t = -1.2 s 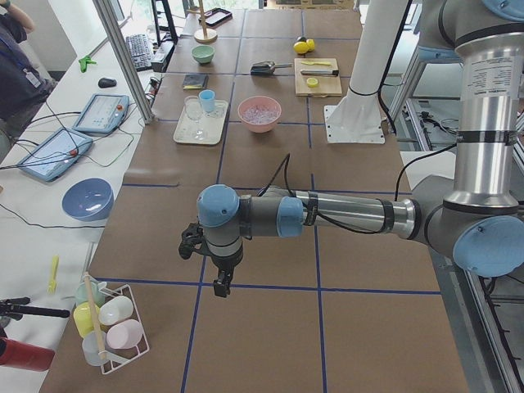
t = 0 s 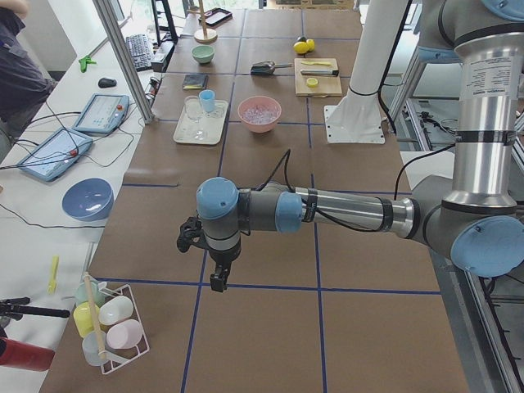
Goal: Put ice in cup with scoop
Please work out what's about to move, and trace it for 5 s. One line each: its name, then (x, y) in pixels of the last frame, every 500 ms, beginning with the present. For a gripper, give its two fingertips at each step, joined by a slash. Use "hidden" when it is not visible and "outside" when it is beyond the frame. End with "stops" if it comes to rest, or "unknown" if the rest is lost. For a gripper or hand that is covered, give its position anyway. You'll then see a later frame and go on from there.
robot's left gripper: (222, 286)/(233, 258) (219, 283)/(230, 255) (209, 276)/(223, 249) (196, 254)/(216, 232) (180, 223)/(204, 208) (194, 192)/(219, 184) (223, 164)/(246, 161) (242, 148)/(262, 148) (252, 139)/(271, 140) (252, 134)/(271, 134) (252, 133)/(270, 133)
robot's right gripper: (266, 9)/(264, 2) (266, 9)/(264, 2) (265, 8)/(262, 1) (264, 8)/(262, 1) (265, 8)/(262, 1) (265, 8)/(262, 2) (264, 10)/(261, 3) (265, 12)/(261, 6) (265, 13)/(261, 6) (264, 13)/(261, 7) (265, 24)/(263, 18)

